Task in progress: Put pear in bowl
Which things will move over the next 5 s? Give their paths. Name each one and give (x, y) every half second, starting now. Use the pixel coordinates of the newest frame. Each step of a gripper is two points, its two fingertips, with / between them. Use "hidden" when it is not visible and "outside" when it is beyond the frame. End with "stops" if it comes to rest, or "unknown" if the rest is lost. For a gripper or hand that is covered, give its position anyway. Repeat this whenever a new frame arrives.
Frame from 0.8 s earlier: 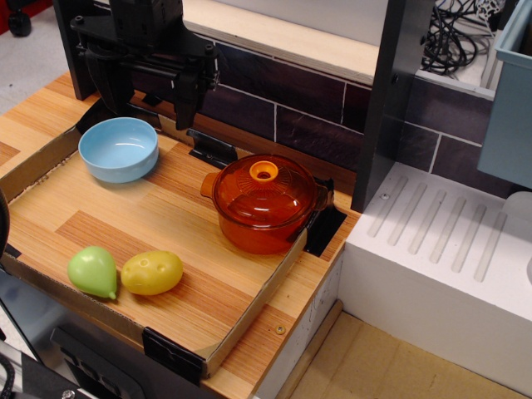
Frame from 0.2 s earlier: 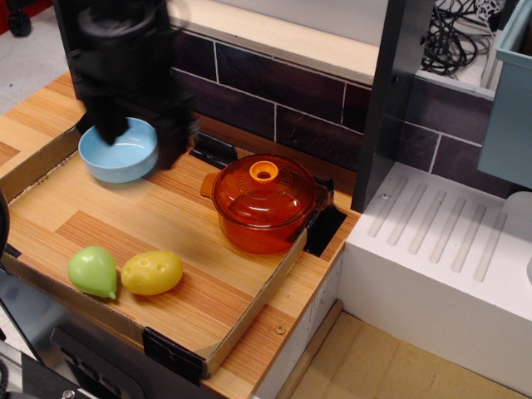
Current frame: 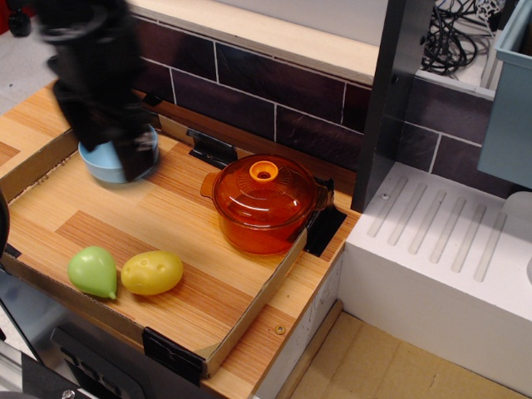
green pear: (93, 272) (93, 272) (93, 272) (93, 272) (93, 272) (92, 266) (91, 263) (70, 196) (84, 131) (99, 132) (106, 155)
black robot gripper: (90, 149)/(135, 179) (46, 161)/(78, 179) (32, 206)/(55, 220) (48, 217)/(65, 237) (65, 229)/(76, 254) (74, 246)/(82, 273) (77, 252)/(80, 282) (53, 195)/(61, 218) (59, 135)/(82, 150) (74, 123)/(106, 134) (67, 96)/(105, 107)

